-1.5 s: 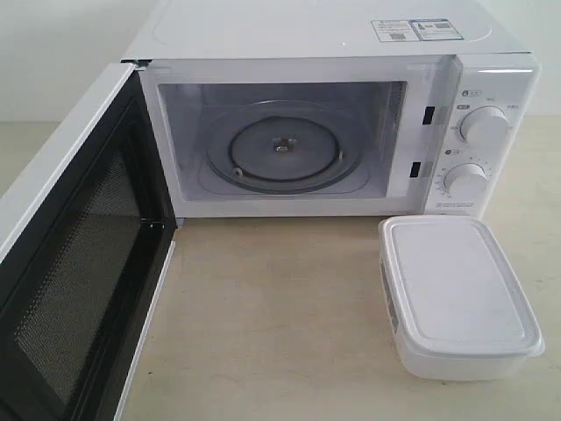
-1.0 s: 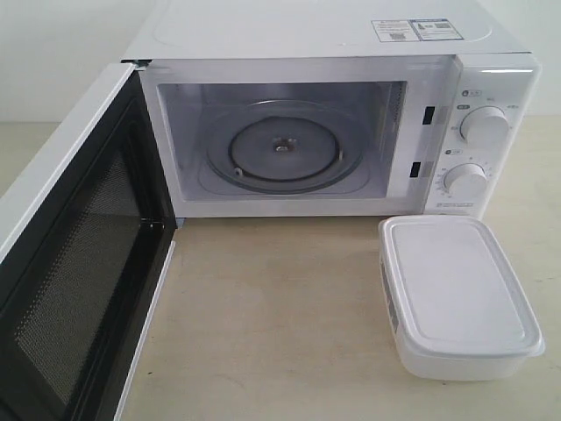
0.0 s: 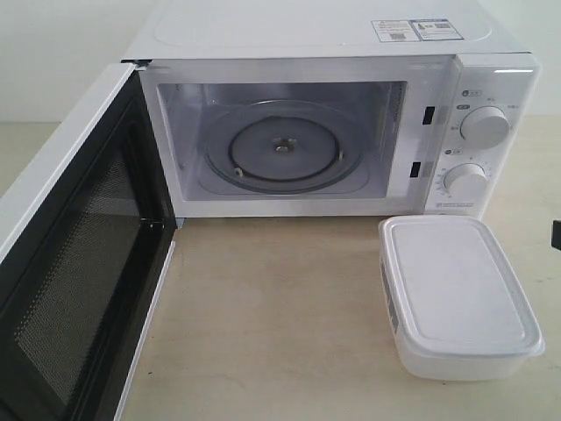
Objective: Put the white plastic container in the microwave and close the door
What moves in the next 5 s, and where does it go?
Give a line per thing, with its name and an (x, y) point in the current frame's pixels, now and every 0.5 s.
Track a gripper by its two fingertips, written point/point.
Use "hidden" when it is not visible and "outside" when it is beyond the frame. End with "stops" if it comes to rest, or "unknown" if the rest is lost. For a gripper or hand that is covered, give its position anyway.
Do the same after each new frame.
white plastic container: (458, 298) (458, 298) (458, 298) (458, 298) (458, 298) (458, 298) (458, 298) (458, 298) (425, 301) (366, 304) (366, 304)
right gripper: (554, 231)/(553, 239) (551, 221)/(549, 229) (548, 212)/(545, 219) (548, 221)/(546, 228) (549, 230)/(547, 237) (535, 234)/(534, 242) (498, 226)/(497, 234) (531, 236)/(532, 244) (484, 280)/(488, 290) (434, 294)/(436, 303) (443, 270)/(446, 283)

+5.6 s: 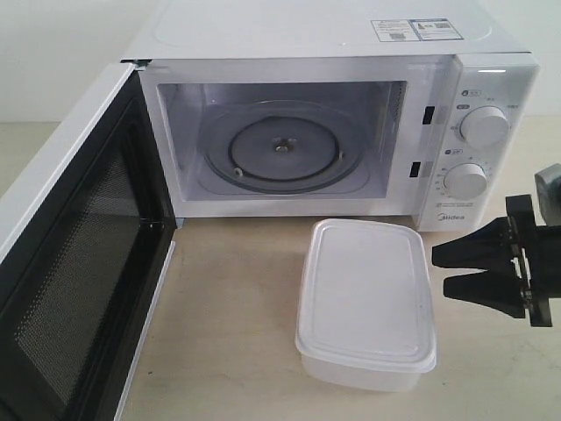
white plastic container: (366, 304) (364, 304) (352, 297) (348, 279) (316, 221) (282, 166) (278, 137) (283, 146) (287, 141) (285, 145) (283, 146)
right gripper: (433, 256)/(444, 288) (402, 286)/(425, 310) (402, 295)/(414, 308) (402, 280)/(412, 290) (364, 228)/(373, 239) (320, 174)/(328, 187) (308, 139)/(313, 153) (303, 154)/(308, 167) (306, 148)/(311, 161) (305, 151)/(309, 164) (303, 152)/(308, 165)

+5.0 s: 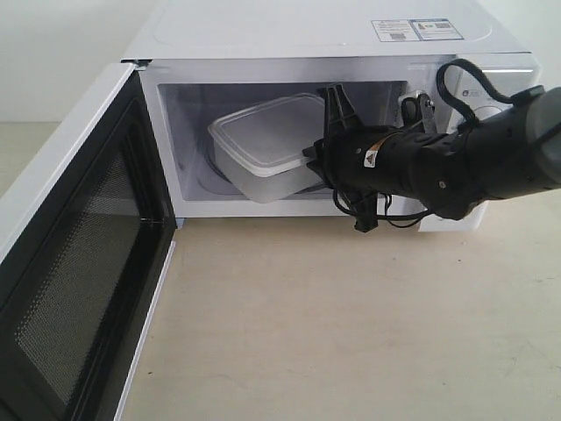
right gripper: (303, 152)/(308, 165) (297, 142)/(306, 165) (293, 128)/(302, 168) (294, 132)/(298, 176) (292, 195)/(288, 200) (266, 221)/(262, 226) (269, 179)/(264, 184) (258, 167)/(254, 172) (261, 195)/(257, 201) (299, 224)/(296, 232) (388, 219)/(383, 231)

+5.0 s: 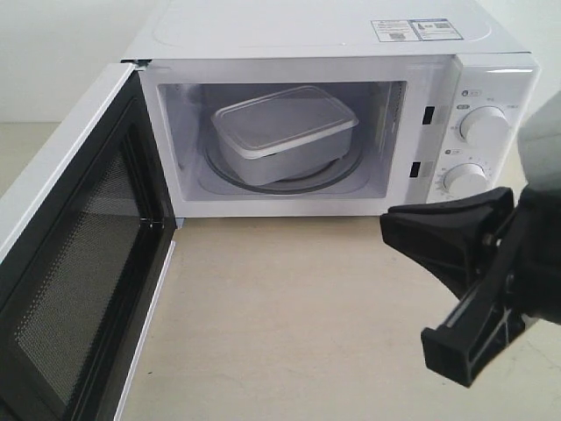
microwave door: (77, 260) (77, 260) (77, 260) (77, 260) (77, 260) (77, 260) (89, 258) (147, 252) (204, 246) (247, 230) (263, 212)
left gripper: outside outside outside outside outside outside outside outside (150, 251)/(154, 241) (156, 228)/(160, 219) (163, 181)/(165, 172)
right gripper: (388, 219)/(383, 231) (395, 246)/(390, 257) (395, 196)/(389, 207) (396, 155)/(388, 165) (395, 158)/(388, 168) (394, 213)/(389, 225) (405, 278)/(400, 290) (417, 235)/(412, 247) (430, 191)/(424, 205) (406, 179)/(400, 192) (341, 194)/(335, 204)

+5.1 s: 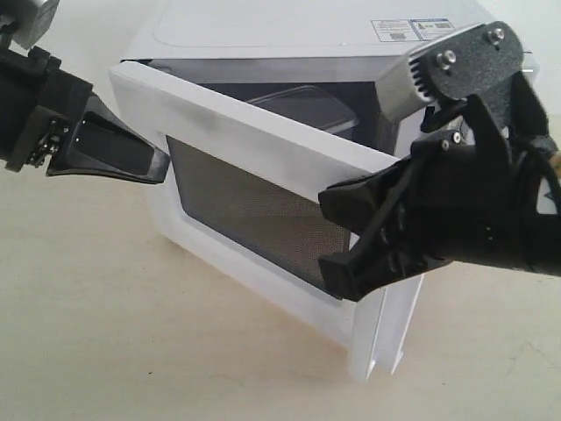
microwave door: (266, 209) (278, 186) (284, 165) (285, 158) (286, 156) (287, 153) stops
left gripper: (164, 172)/(167, 163) (165, 156)/(167, 148) (168, 137)/(170, 129) (169, 131)/(171, 124) stops
right gripper: (328, 196)/(322, 206) (369, 150)/(365, 158) (371, 138)/(367, 144) (381, 119)/(376, 124) (395, 96)/(391, 101) (395, 90)/(391, 95) (392, 88)/(387, 93) (417, 111)/(413, 118) (454, 115)/(448, 124) outside outside

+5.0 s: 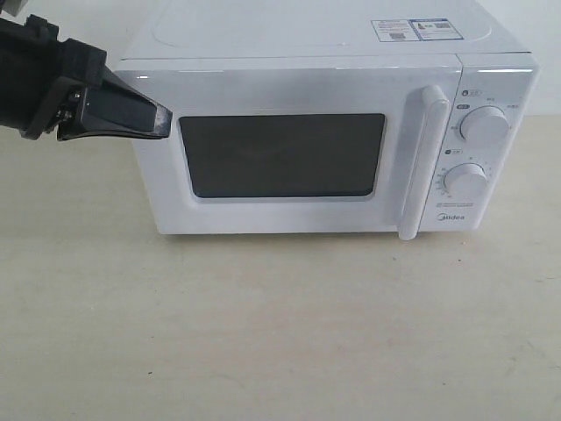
left gripper: (167, 127)/(169, 120) (167, 126)/(169, 119) (167, 126)/(169, 119) (167, 126)/(169, 119) (167, 126)/(169, 119) (167, 125)/(168, 118) (140, 86)/(142, 79) (113, 47)/(115, 40) outside outside outside

